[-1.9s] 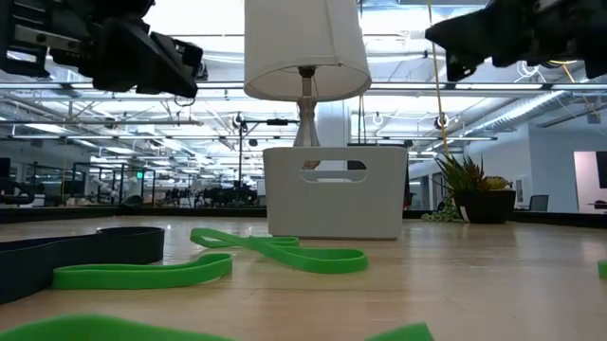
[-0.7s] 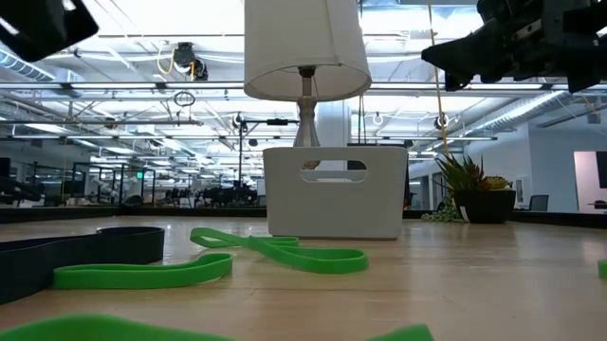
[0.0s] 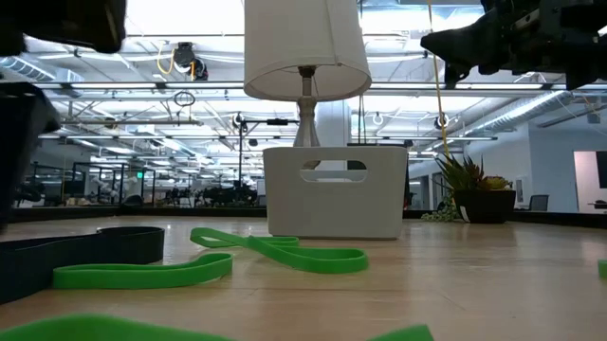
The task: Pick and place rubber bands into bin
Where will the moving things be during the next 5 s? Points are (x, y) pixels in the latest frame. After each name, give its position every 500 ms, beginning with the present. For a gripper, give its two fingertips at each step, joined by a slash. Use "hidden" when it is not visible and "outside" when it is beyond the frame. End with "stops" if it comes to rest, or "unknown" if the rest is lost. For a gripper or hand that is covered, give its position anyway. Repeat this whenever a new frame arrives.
black rubber band: (66, 258) (66, 257) (67, 245) (104, 141) (128, 86) (156, 112) (244, 80) (323, 125) (329, 168) hidden hidden
robot's left gripper: (2, 231)/outside (22, 277)/outside (21, 249)/(16, 249) (139, 50)/(139, 50) (128, 68)/(128, 68) (147, 69)/(147, 69) (246, 28)/(246, 28) (322, 81)/(322, 81) (325, 141)/(325, 140) (322, 124)/(326, 112) (230, 6)/(229, 5)

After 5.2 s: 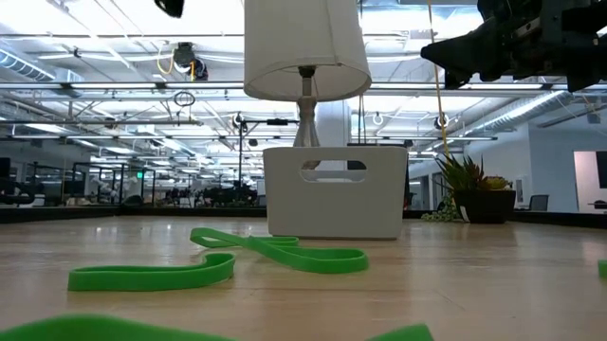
green rubber band: (605, 269) (605, 269) (605, 269) (605, 269) (605, 269) (605, 269) (605, 269) hidden (605, 258) (604, 254) (603, 261)
robot's left gripper: outside (185, 22)/(185, 22) (187, 56)/(186, 56) (190, 66)/(188, 65) (190, 69)/(188, 67) (189, 77)/(187, 76) stops
robot's right gripper: (423, 49)/(423, 49) (424, 57)/(424, 57) (430, 61)/(430, 61) (468, 11)/(468, 11) outside outside outside outside outside outside outside

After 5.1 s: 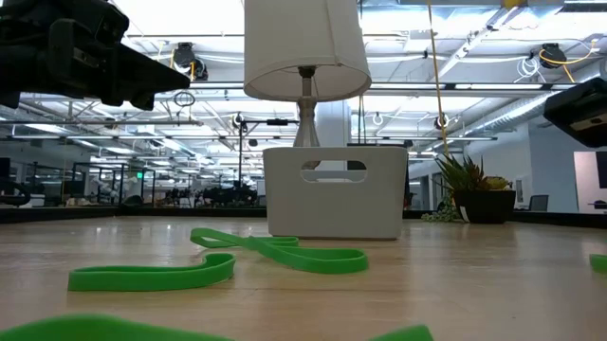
green rubber band: (603, 263) (603, 263) (601, 265) (596, 267) (526, 128) (417, 74) (347, 123) (347, 177) (347, 180) hidden hidden
robot's right gripper: outside outside outside outside (504, 81)/(504, 81) (406, 52)/(406, 52) (340, 109)/(340, 109) (339, 170)/(338, 170) (339, 153)/(336, 152) (384, 44)/(383, 45) (456, 60)/(456, 60)

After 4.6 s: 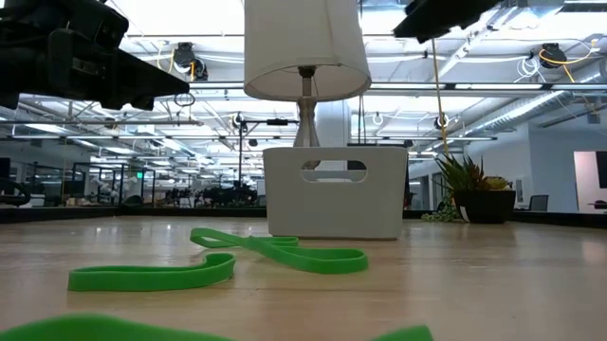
green rubber band: (242, 240) (242, 240) (242, 240) (242, 240) (242, 240) (242, 240) (242, 240) (242, 240) (221, 167) (195, 77) (164, 74)
robot's left gripper: (188, 86)/(186, 85) (188, 86)/(186, 85) (188, 87)/(186, 87) (191, 100)/(189, 100) (187, 117)/(186, 117) (217, 113)/(213, 114) (225, 173)/(188, 189) (237, 232)/(201, 254) (221, 247)/(219, 248) (200, 77)/(200, 77) (158, 42)/(158, 42)
robot's right gripper: (397, 33)/(396, 33) (468, 75)/(468, 75) (478, 64)/(478, 65) (489, 30)/(489, 30) (483, 40)/(483, 40) (479, 32)/(479, 32) (479, 34)/(478, 34) stops

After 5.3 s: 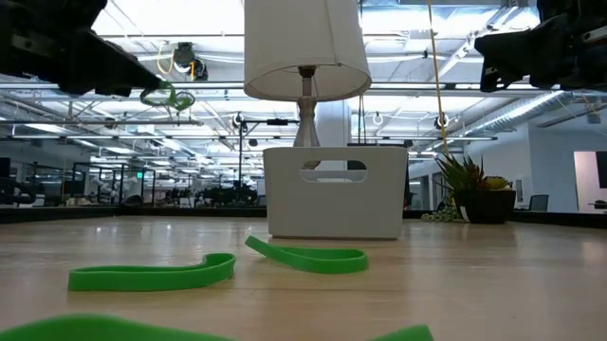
green rubber band: (167, 97) (205, 63) (287, 110) (335, 143) (334, 150) hidden hidden hidden hidden hidden hidden
robot's left gripper: (158, 81)/(158, 81) (194, 53)/(194, 53) (295, 76)/(295, 76) (335, 142)/(335, 142) (338, 137)/(332, 132) (331, 130)/(330, 116) (309, 90)/(305, 90) (224, 10)/(224, 9) (178, 60)/(178, 60) (178, 72)/(177, 72) (180, 71)/(178, 70)
robot's right gripper: (476, 42)/(476, 42) (468, 53)/(468, 53) (469, 53)/(469, 53) (469, 54)/(469, 54) (469, 54)/(469, 54) (469, 53)/(469, 53) (469, 56)/(469, 56) (468, 57)/(468, 57) (468, 60)/(468, 60) (462, 66)/(461, 66) (519, 20)/(512, 23)

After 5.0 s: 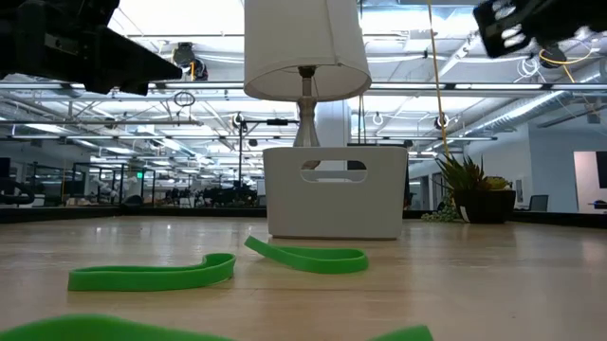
green rubber band: hidden hidden hidden hidden hidden (537, 38) (514, 48) (475, 64) (427, 82) (361, 118) hidden
robot's left gripper: (180, 71)/(178, 70) (183, 48)/(181, 47) (180, 65)/(178, 64) (180, 68)/(178, 66) (180, 70)/(177, 69) (179, 71)/(177, 70) (179, 73)/(177, 72) stops
robot's right gripper: (519, 20)/(512, 23) outside/(605, 130) outside outside outside (598, 96)/(598, 96) (487, 39)/(487, 39) (475, 87)/(475, 87) (414, 63)/(414, 63) (350, 117)/(350, 117) (342, 125)/(339, 130)

